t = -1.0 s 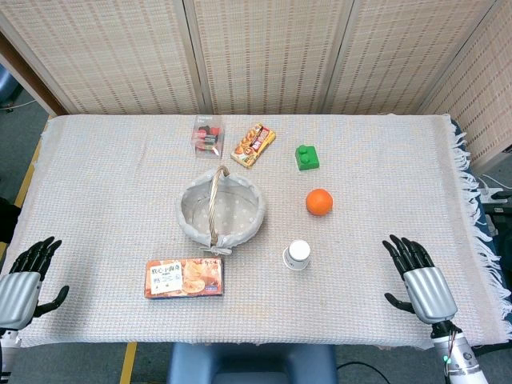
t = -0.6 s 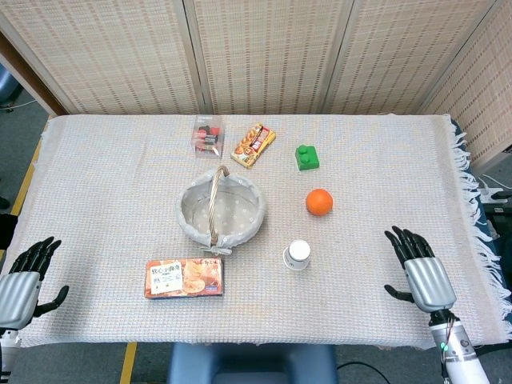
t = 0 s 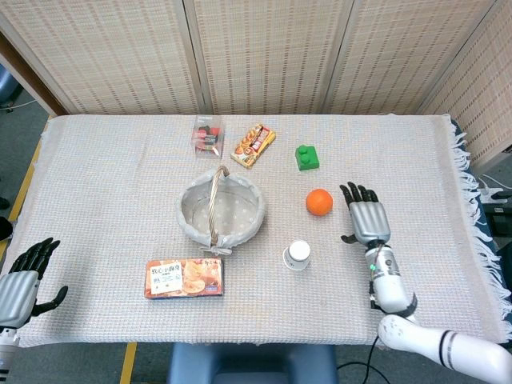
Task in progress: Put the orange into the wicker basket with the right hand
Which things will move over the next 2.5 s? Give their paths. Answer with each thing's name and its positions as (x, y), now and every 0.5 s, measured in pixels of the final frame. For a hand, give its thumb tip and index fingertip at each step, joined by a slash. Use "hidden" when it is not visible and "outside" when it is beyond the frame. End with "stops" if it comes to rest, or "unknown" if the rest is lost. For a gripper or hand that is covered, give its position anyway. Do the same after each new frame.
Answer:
orange: (319, 202) (319, 202) (311, 202) (275, 192) (249, 204) (237, 207)
right hand: (342, 238)/(342, 186) (315, 227)/(316, 179) (303, 214)/(305, 172) (267, 207)/(267, 166) (243, 219)/(240, 178) (238, 225)/(233, 177)

